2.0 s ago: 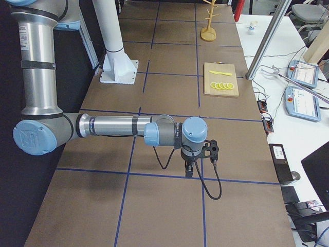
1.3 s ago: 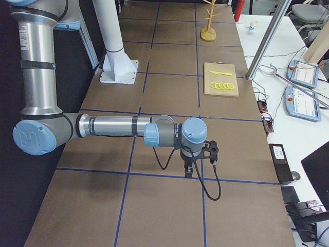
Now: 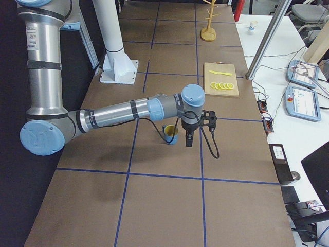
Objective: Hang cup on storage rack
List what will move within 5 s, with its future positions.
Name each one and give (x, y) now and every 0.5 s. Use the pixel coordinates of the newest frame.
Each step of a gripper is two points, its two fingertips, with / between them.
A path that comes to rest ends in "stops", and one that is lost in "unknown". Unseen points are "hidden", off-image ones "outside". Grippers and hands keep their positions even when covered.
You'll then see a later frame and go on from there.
blue cup with yellow interior: (171, 134) (171, 134) (171, 134) (171, 134) (171, 134) (172, 134) (173, 133) (177, 115) (178, 91) (178, 67) (179, 66)
robot's right gripper: (189, 128)/(189, 144) (179, 122)/(177, 137) (176, 126)/(174, 140) (174, 128)/(173, 142) (173, 130)/(172, 144) (172, 134)/(171, 141) (172, 137)/(172, 137) (178, 117)/(178, 118) (182, 86)/(182, 86) (177, 68)/(177, 68) (179, 67)/(179, 68)

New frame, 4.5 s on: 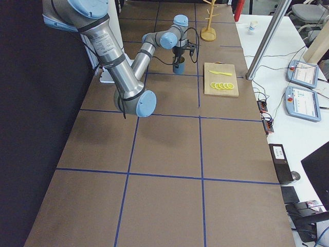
robot's left gripper: outside outside outside outside outside outside outside/(187, 2) (190, 12)/(184, 15) (185, 29)/(177, 30) (184, 45)/(175, 46) (178, 55)/(169, 56)
robot's right gripper: (177, 68)/(177, 68) (179, 67)/(179, 68) (178, 67)/(178, 67) (177, 66)/(177, 67) (179, 61)/(176, 68) (182, 57)/(178, 66) (189, 56)/(185, 66) (196, 71)/(194, 83) (198, 99)/(199, 112) (198, 128)/(201, 143) (192, 141)/(195, 157)

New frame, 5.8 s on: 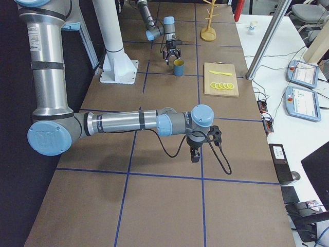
blue cup with yellow interior: (178, 67) (178, 67) (178, 67) (178, 67) (180, 66) (183, 64) (189, 57) (199, 46) (208, 35) (212, 26) (216, 17)
robot's left gripper: (177, 63)/(168, 64) (177, 64)/(170, 65) (177, 64)/(171, 65) (178, 64)/(172, 65) (178, 64)/(172, 65) (177, 64)/(175, 65) (185, 57)/(183, 57) (193, 47)/(192, 47) (202, 36)/(202, 35) (206, 28)/(207, 27) (211, 20)/(212, 18)
robot's right gripper: (190, 142)/(193, 159) (190, 142)/(193, 159) (190, 143)/(193, 159) (190, 143)/(193, 160) (190, 143)/(192, 160) (190, 143)/(193, 160) (191, 142)/(194, 158) (190, 149)/(191, 167) (187, 155)/(188, 174) stops

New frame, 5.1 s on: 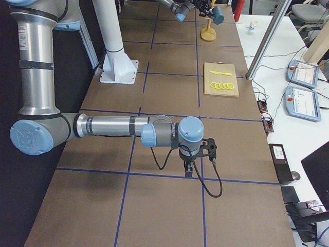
blue cup with yellow interior: (217, 15) (218, 13) (218, 11) (219, 9) (219, 7) (216, 6) (214, 7) (217, 9) stops
robot's left gripper: (211, 18)/(213, 15) (211, 10)/(212, 7) (212, 11)/(213, 9) (216, 10)/(217, 7) (216, 8)/(217, 5) (213, 8)/(213, 5) (210, 8)/(211, 5) (208, 11)/(211, 4) (207, 12)/(210, 1) (200, 6)/outside outside

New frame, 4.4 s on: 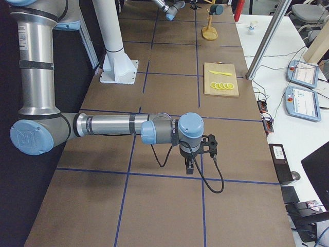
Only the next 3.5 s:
robot's left gripper: (202, 8)/outside outside outside outside outside outside outside outside

